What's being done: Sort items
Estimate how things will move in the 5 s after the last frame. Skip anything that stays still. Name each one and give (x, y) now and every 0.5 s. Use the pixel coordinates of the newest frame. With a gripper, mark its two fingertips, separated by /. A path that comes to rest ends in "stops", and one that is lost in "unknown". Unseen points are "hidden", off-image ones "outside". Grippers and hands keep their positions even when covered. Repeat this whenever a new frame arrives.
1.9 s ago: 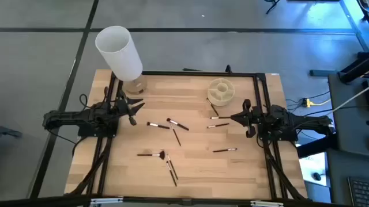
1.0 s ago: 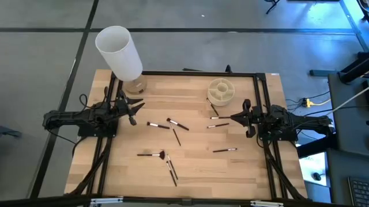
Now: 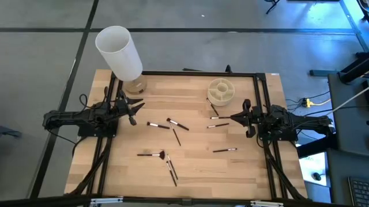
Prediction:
robot's left gripper: (143, 99)/(145, 103) (143, 99)/(145, 103) (143, 99)/(145, 103) (143, 99)/(145, 103) (137, 91)/(139, 94) (137, 90)/(139, 92) (140, 94)/(142, 96) (144, 99)/(146, 101) (142, 93)/(144, 96) (140, 90)/(142, 92) (138, 87)/(141, 90)
robot's right gripper: (230, 119)/(230, 117) (230, 119)/(230, 117) (232, 116)/(232, 114) (232, 114)/(232, 113) (222, 112)/(223, 109) (212, 118)/(213, 115) (207, 118)/(208, 114) (211, 121)/(211, 117) (212, 123)/(212, 121) (211, 120)/(211, 119) (216, 118)/(216, 115)

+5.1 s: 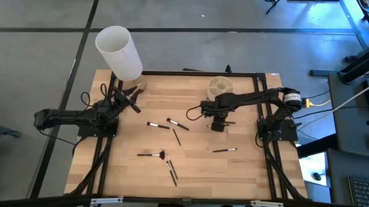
thin black makeup brush: (224, 122) (224, 122) (222, 121) (216, 112) (221, 87) (223, 86) hidden (220, 87) (220, 87) (220, 88) (217, 87)
thin black makeup brush: (219, 126) (219, 126) (219, 129) (219, 134) stops
thin black makeup brush: (213, 107) (213, 107) (213, 107) (213, 107) (213, 107) (213, 107) (213, 107) (213, 107) (213, 107) hidden (212, 117)
robot's right gripper: (218, 119)/(219, 115) (213, 123)/(214, 118) (214, 123)/(214, 122) (202, 106)/(202, 105) (216, 70)/(216, 70) (218, 75)/(222, 73) (208, 87)/(211, 84) (213, 113)/(215, 110) (214, 112)/(217, 109) (215, 119)/(216, 118) (214, 121)/(216, 118)

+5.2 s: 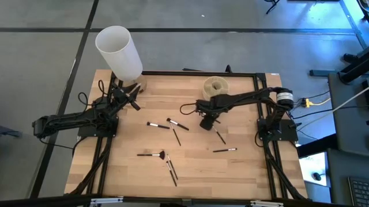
thin black makeup brush: (212, 117) (212, 117) (212, 117) (212, 117) (213, 118) (214, 118) (212, 108) (209, 94) (216, 78) stops
robot's right gripper: (208, 118)/(210, 114) (208, 118)/(210, 115) (206, 120)/(207, 115) (201, 112)/(203, 108) (201, 113)/(203, 109) (202, 113)/(203, 113) (207, 110)/(207, 110) (202, 82)/(202, 82) (217, 60)/(217, 60) (217, 66)/(219, 65) (212, 81)/(215, 78)

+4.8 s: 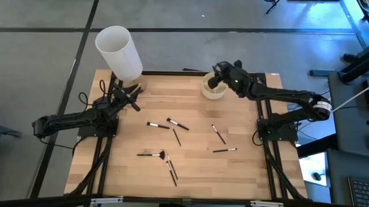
thin black makeup brush: (219, 134) (219, 134) (219, 134) (218, 125) (217, 110) (216, 95) (218, 83) (219, 78) stops
robot's right gripper: (213, 66)/(217, 64) (214, 107)/(216, 104) (212, 118)/(215, 116) (211, 127)/(213, 124) (210, 128)/(210, 127) (208, 90)/(208, 90) (221, 69)/(221, 69) (222, 65)/(222, 65) (217, 70)/(221, 67) (215, 84)/(217, 82) (221, 115)/(222, 113)

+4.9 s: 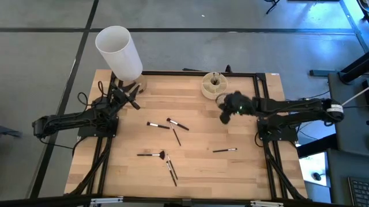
black and silver makeup brush: (225, 150) (225, 150) (225, 150) (225, 150) (221, 148) (217, 111) (227, 85) (227, 82) (225, 83) stops
robot's right gripper: (218, 106)/(219, 104) (227, 140)/(228, 136) (235, 152)/(236, 147) (236, 153)/(237, 148) (235, 148)/(235, 148) (229, 108)/(229, 108) (240, 76)/(240, 76) (239, 72)/(239, 72) (235, 76)/(234, 75) (235, 77)/(233, 74) (227, 80)/(226, 77)

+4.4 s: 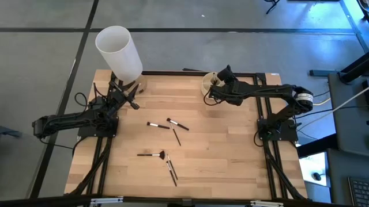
thick round-headed makeup brush: (178, 124) (178, 124) (178, 124) (178, 124) (178, 124) (179, 124) hidden (199, 71) (204, 72) (205, 73) (206, 78)
robot's right gripper: (235, 77)/(233, 75) (231, 78)/(229, 75) (199, 100)/(200, 95) (174, 115)/(175, 112) (166, 118)/(167, 114) (169, 121)/(170, 117) (167, 112)/(167, 112) (183, 67)/(184, 67) (201, 62)/(202, 62) (201, 63)/(202, 62) (200, 67)/(203, 64)

